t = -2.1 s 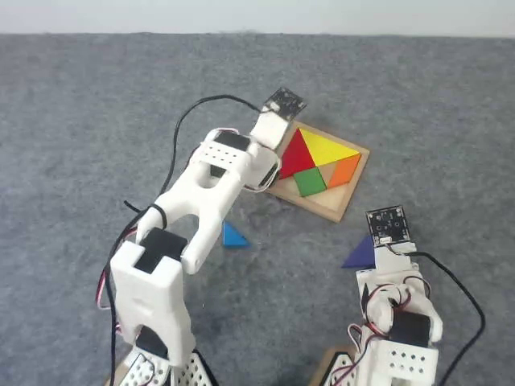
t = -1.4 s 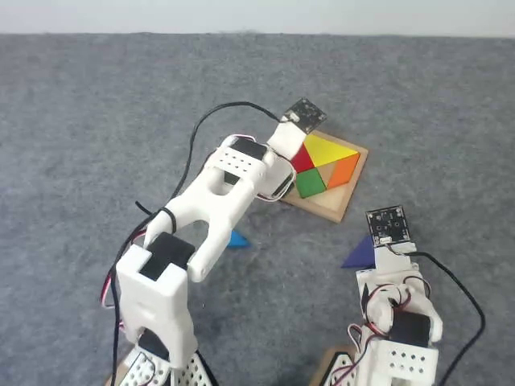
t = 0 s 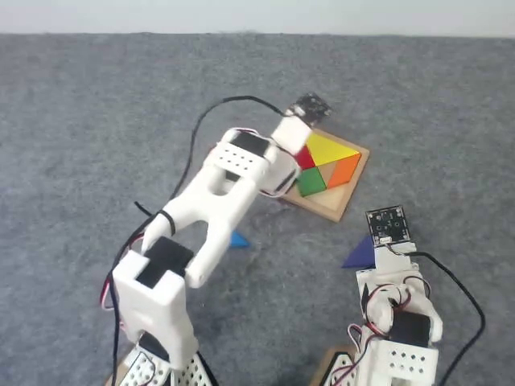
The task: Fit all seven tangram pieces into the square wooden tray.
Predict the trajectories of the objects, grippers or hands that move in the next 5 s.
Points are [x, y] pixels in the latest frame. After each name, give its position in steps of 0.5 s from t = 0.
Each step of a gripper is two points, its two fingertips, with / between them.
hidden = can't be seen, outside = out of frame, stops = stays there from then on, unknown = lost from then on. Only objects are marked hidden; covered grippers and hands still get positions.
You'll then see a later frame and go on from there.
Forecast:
square wooden tangram tray: [315, 171] [315, 171] [304, 182] [292, 194] [283, 203] stops
small blue triangle: [233, 237] [233, 237] [232, 241] [232, 245] [231, 248] [231, 248] [231, 248] [229, 248] hidden hidden hidden
left gripper: [270, 184]/[281, 191] [278, 185]/[290, 192] [252, 202]/[264, 209] [226, 220]/[239, 226] [206, 235]/[220, 240] [212, 238]/[229, 244] [218, 241]/[237, 247] [220, 243]/[236, 250] [211, 226]/[223, 237] [236, 218]/[243, 232] [263, 213]/[265, 229]

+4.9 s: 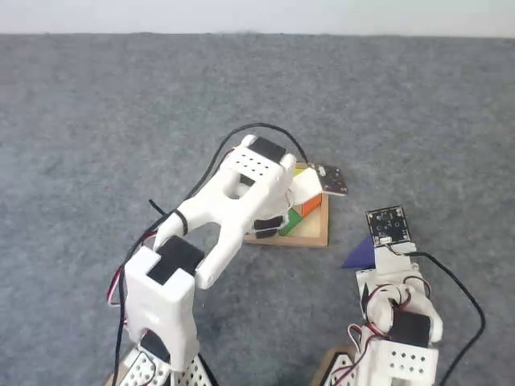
left gripper: [262, 214]/[265, 230] [264, 211]/[266, 226] [265, 207]/[267, 221] [259, 200]/[264, 212] [219, 199]/[232, 206] [178, 186]/[192, 188] [152, 179]/[166, 177] stops
right gripper: [377, 256]/[385, 255] [377, 256]/[385, 255] [377, 256]/[385, 255] [377, 256]/[385, 255] [375, 256]/[383, 255] [367, 257]/[376, 255] [372, 253]/[380, 251] [390, 234]/[400, 234] [361, 232]/[374, 231] [355, 246]/[371, 245] [356, 248]/[372, 247]

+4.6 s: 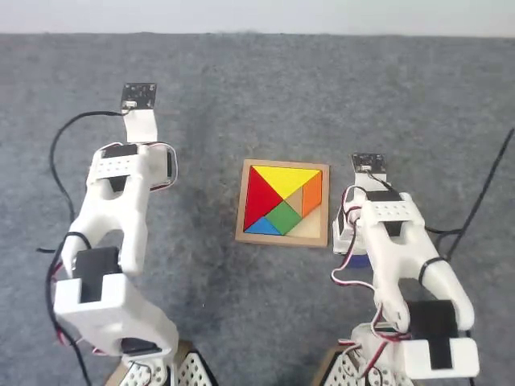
purple triangle: [363, 255] [362, 257] [361, 259] [360, 260] [361, 252] [362, 241] [360, 238] [358, 236] [357, 236] [358, 235] hidden
right gripper: [356, 249]/[372, 248] [356, 247]/[373, 247] [356, 246]/[373, 245] [353, 257]/[371, 255] [352, 260]/[372, 257] [349, 239]/[371, 236] [341, 236]/[370, 233] [337, 241]/[372, 237] [337, 239]/[372, 236] [342, 236]/[370, 234] [341, 221]/[365, 217]

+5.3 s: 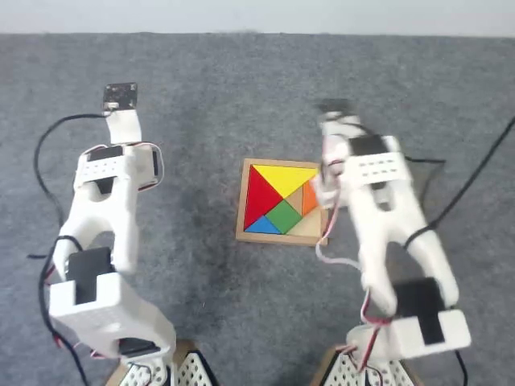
left gripper: [136, 178]/[150, 175] [134, 178]/[148, 175] [134, 178]/[148, 175] [134, 178]/[148, 175] [134, 178]/[148, 175] [134, 178]/[149, 175] [138, 177]/[152, 175] [145, 175]/[159, 174] [151, 175]/[163, 174] [157, 176]/[166, 176] [170, 189]/[179, 189]
right gripper: [337, 207]/[360, 201] [314, 224]/[315, 206] [315, 231]/[303, 214] [318, 233]/[302, 218] [319, 233]/[303, 218] [321, 228]/[307, 210] [326, 212]/[331, 196] [346, 222]/[356, 213] [365, 242]/[374, 237] [376, 257]/[384, 253] [376, 257]/[384, 254]

